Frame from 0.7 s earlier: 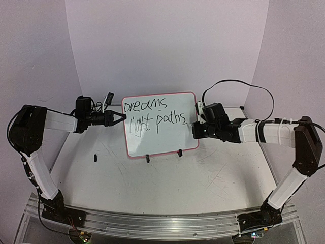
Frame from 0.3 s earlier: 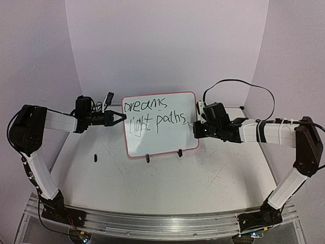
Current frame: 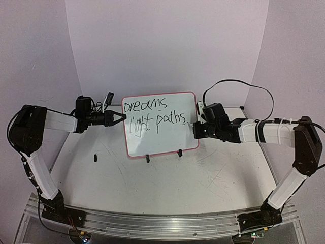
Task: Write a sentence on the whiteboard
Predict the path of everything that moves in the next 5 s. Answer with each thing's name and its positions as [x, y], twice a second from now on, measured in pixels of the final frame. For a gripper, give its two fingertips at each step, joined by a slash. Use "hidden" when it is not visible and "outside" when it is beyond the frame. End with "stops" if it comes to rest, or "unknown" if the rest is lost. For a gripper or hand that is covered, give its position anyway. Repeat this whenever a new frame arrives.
white marker pen: [197, 127] [196, 126] [205, 113] [213, 113] [212, 118] [209, 118] [207, 120] [205, 123] [197, 133] [178, 142] [167, 139]
black marker cap: [95, 158] [95, 158] [95, 158] [95, 158] [95, 158] [95, 158] [95, 158] [98, 159] [125, 167] hidden hidden
left gripper: [126, 115]/[126, 118] [126, 115]/[126, 118] [127, 116]/[127, 118] [126, 111]/[126, 114] [114, 113]/[114, 116] [102, 141]/[97, 145] [99, 157]/[92, 160] [100, 158]/[96, 159] [127, 165]/[124, 168] [141, 162]/[139, 165] [140, 156]/[138, 159]
right gripper: [194, 125]/[193, 129] [194, 124]/[193, 128] [205, 112]/[203, 115] [213, 112]/[211, 115] [211, 118]/[210, 121] [208, 118]/[207, 121] [206, 120]/[205, 123] [204, 123]/[203, 126] [197, 132]/[196, 135] [178, 141]/[178, 144] [167, 138]/[167, 141]

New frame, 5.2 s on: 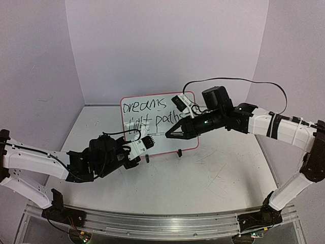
white marker pen: [166, 134] [166, 139] [165, 141] [162, 142] [158, 144] [153, 149] [148, 153] [148, 154] [164, 159] [196, 170] [202, 176]
left gripper: [140, 155]/[138, 159] [140, 157]/[138, 161] [140, 157]/[138, 161] [140, 158]/[138, 161] [140, 159]/[138, 163] [140, 162]/[138, 165] [138, 164]/[136, 168] [138, 166]/[136, 170] [153, 170]/[152, 173] [186, 175]/[187, 178] [191, 158]/[193, 162]
right gripper: [166, 133]/[166, 136] [166, 138]/[166, 141] [164, 141]/[165, 144] [162, 142]/[163, 145] [158, 143]/[159, 146] [153, 148]/[154, 151] [148, 151]/[149, 154] [147, 152]/[153, 156] [169, 139]/[180, 146] [218, 106]/[224, 120] [236, 95]/[240, 112]

